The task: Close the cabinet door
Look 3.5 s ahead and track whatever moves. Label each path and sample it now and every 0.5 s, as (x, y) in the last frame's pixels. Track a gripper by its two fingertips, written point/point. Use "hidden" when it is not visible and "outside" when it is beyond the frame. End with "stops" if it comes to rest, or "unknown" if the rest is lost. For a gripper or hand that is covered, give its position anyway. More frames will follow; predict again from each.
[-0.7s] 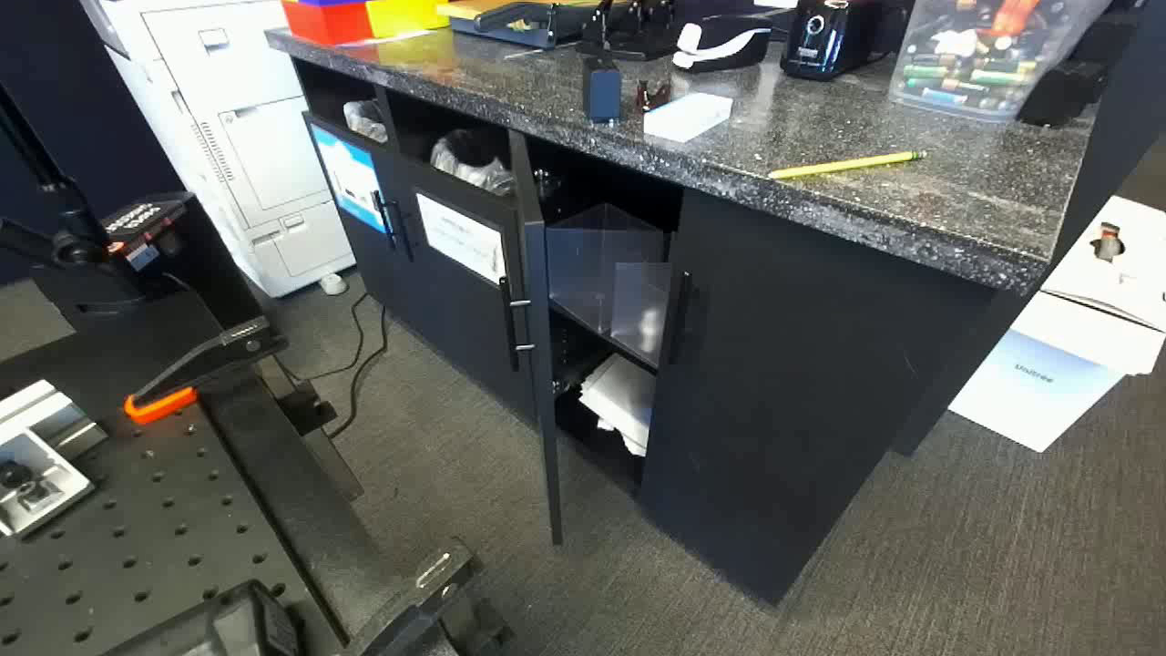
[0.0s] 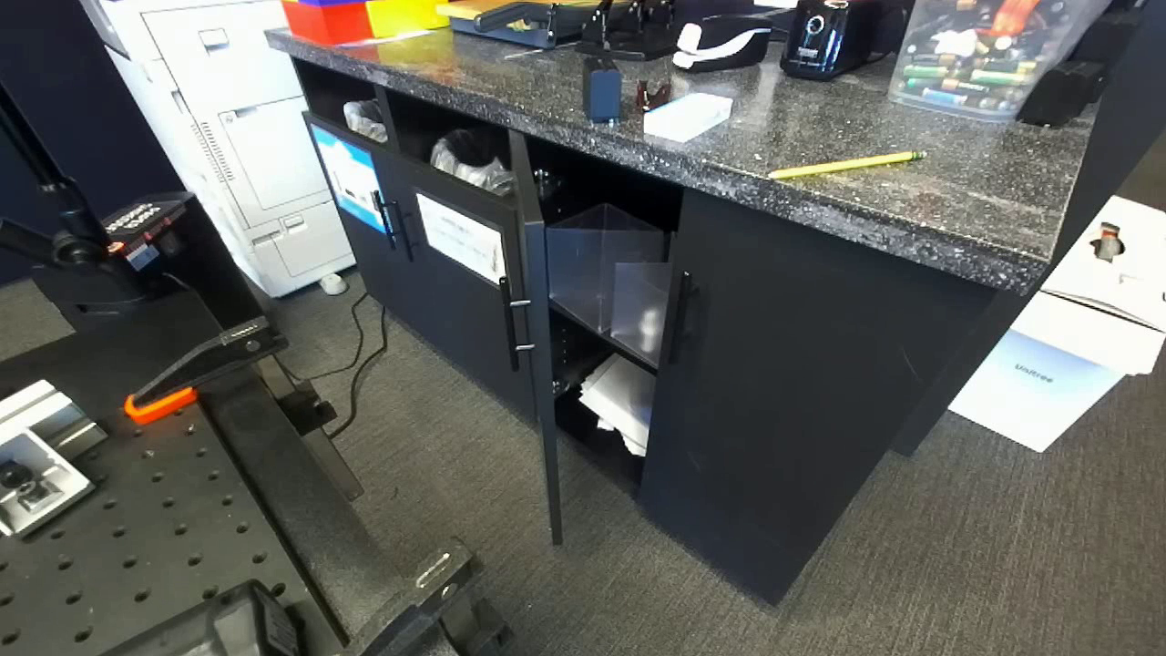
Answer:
black cabinet door: (537, 333) (537, 333) (537, 333) (542, 333) (563, 333) (579, 325) (592, 315) (592, 315)
robot gripper: outside outside (459, 244)/(455, 231) (526, 257)/(520, 244) (578, 246)/(570, 235) (619, 256)/(611, 247) (647, 260)/(636, 256) (596, 219)/(588, 211)

